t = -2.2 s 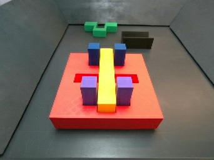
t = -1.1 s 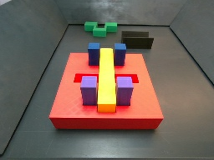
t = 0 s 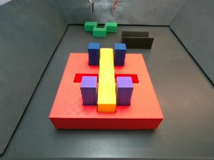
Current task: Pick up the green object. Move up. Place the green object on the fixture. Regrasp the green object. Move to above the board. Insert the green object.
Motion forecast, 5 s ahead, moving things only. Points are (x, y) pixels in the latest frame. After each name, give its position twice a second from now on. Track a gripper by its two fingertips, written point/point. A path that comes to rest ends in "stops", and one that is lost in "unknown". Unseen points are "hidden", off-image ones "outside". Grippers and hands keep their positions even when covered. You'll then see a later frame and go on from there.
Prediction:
green arch-shaped block: (101, 29) (101, 29) (101, 29) (101, 29) (100, 29) (99, 29) (99, 29) (100, 29) (100, 23) (102, 19) (107, 14)
gripper: (111, 14)/(93, 13) (110, 23)/(92, 22) (110, 30)/(93, 29) (107, 33)/(90, 32) (107, 35)/(90, 33) (102, 34)/(94, 34) (102, 35)/(95, 34) (103, 34)/(95, 34) (103, 26)/(95, 25) (103, 26)/(95, 25) (110, 20)/(102, 20)

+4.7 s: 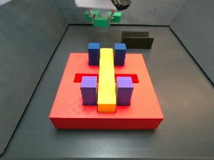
green arch-shaped block: (103, 18) (110, 12) (118, 3) (125, 0) (132, 0) (138, 0) (143, 0) (146, 4) (146, 14) (145, 23) (142, 26)
gripper: (106, 24)/(97, 23) (112, 16)/(104, 16) (120, 5)/(111, 7) (129, 0)/(120, 2) (137, 0)/(127, 2) outside outside outside (154, 8)/(143, 9) (155, 19)/(144, 19) (151, 24)/(141, 24)

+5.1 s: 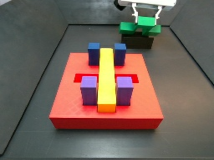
green arch-shaped block: (141, 27) (144, 30) (142, 29) (141, 31) (140, 33) stops
gripper: (150, 24)/(140, 24) (153, 27)/(143, 27) (150, 25)/(140, 25) (148, 30)/(139, 29) (148, 33)/(138, 32) (154, 33)/(132, 31) (158, 11)/(135, 10) (160, 9)/(136, 5) (160, 14)/(136, 7) (158, 18)/(134, 10) (163, 19)/(136, 10)

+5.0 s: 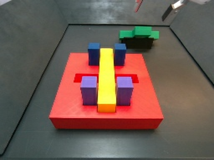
gripper: (163, 19)/(136, 10) (177, 22)/(147, 12) (175, 32)/(147, 22) (172, 33)/(147, 27) (160, 30)/(137, 26) (148, 31)/(126, 30) (154, 34)/(132, 33) (158, 36)/(134, 34) (160, 35)/(135, 35) (163, 30)/(137, 32) (162, 27)/(138, 31)

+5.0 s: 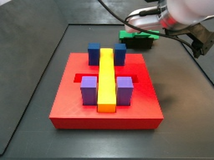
green arch-shaped block: (140, 33) (140, 33) (140, 33) (140, 33) (140, 33) (139, 33) (139, 33) (138, 33) (137, 32) (141, 19) hidden
gripper: (162, 27)/(138, 31) (162, 27)/(139, 28) (158, 30)/(136, 28) (153, 33)/(132, 30) (151, 34)/(131, 31) (147, 34)/(134, 32) (146, 33)/(137, 31) (146, 33)/(136, 32) (144, 34)/(135, 32) (151, 4)/(140, 2) outside

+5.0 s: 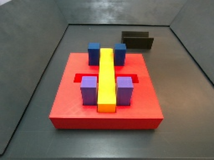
green arch-shaped block: hidden hidden hidden hidden hidden (120, 4) (121, 25) (122, 38) (115, 47) (105, 55) (106, 57)
gripper: outside outside outside outside outside outside (129, 10)/(110, 10) (133, 29)/(114, 30) (118, 38)/(100, 39) (112, 44)/(95, 46) (113, 46)/(96, 48)

